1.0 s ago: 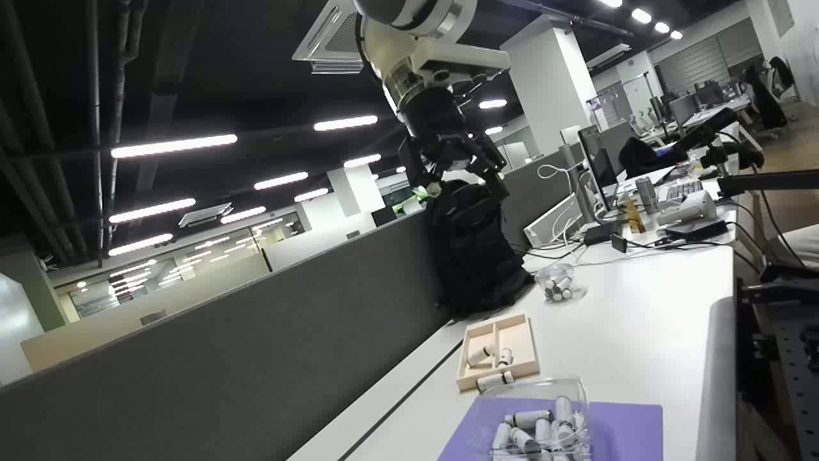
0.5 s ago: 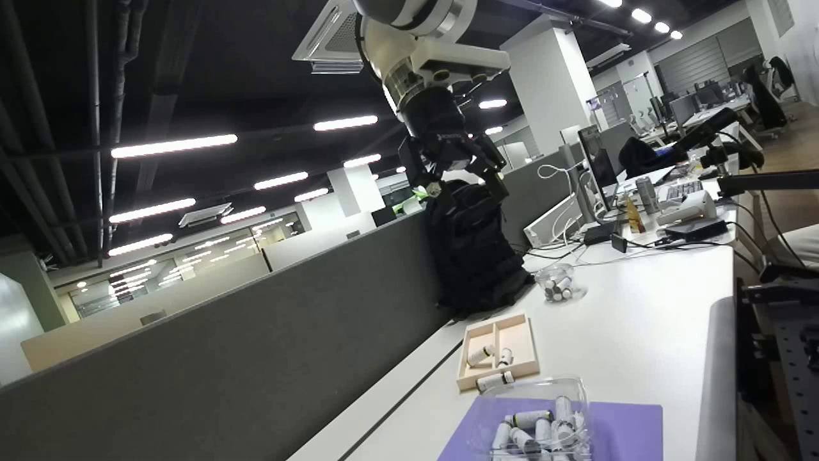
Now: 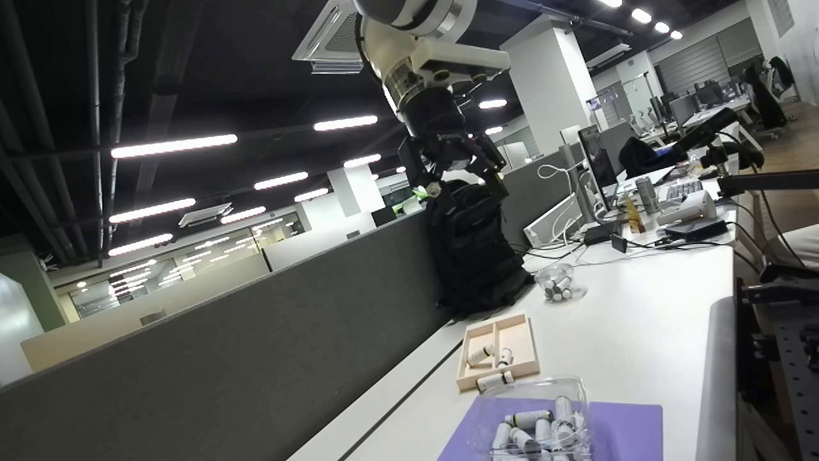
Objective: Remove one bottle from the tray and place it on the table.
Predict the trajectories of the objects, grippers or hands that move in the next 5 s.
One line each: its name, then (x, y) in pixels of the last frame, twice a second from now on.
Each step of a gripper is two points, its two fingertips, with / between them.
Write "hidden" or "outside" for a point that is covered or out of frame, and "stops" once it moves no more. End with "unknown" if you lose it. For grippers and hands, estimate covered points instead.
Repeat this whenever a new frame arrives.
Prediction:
gripper: (499, 201)/(452, 211) (501, 203)/(464, 218) (487, 212)/(459, 226) (472, 231)/(449, 242) (470, 233)/(453, 248) (466, 264)/(452, 281) (471, 297)/(459, 309) (484, 316)/(472, 328) (487, 321)/(478, 336) (487, 327)/(479, 342) (490, 341)/(484, 355)

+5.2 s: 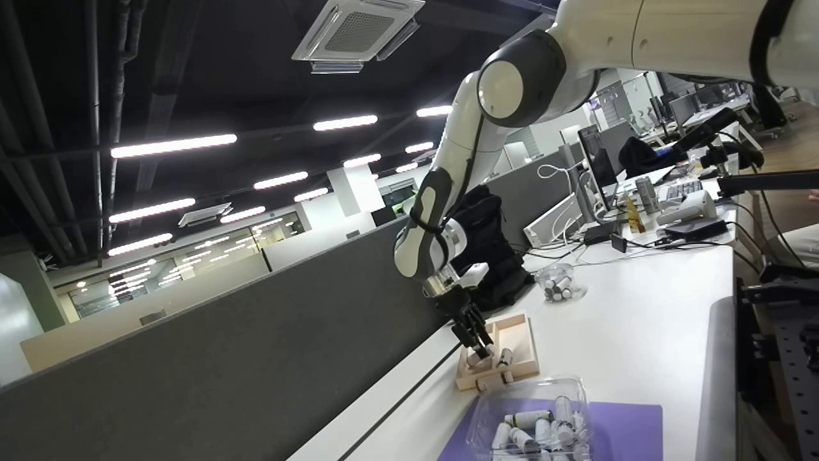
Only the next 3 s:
small white bottle with dark band: (480, 355) (469, 362) (458, 369) (448, 376) (453, 386) (459, 397) (463, 406)
gripper: (490, 344)/(485, 356) (488, 349)/(486, 354) (470, 353)/(470, 358) (457, 366)/(459, 372) (471, 388)/(474, 394) (470, 395)/(478, 405) (451, 374)/(462, 390)

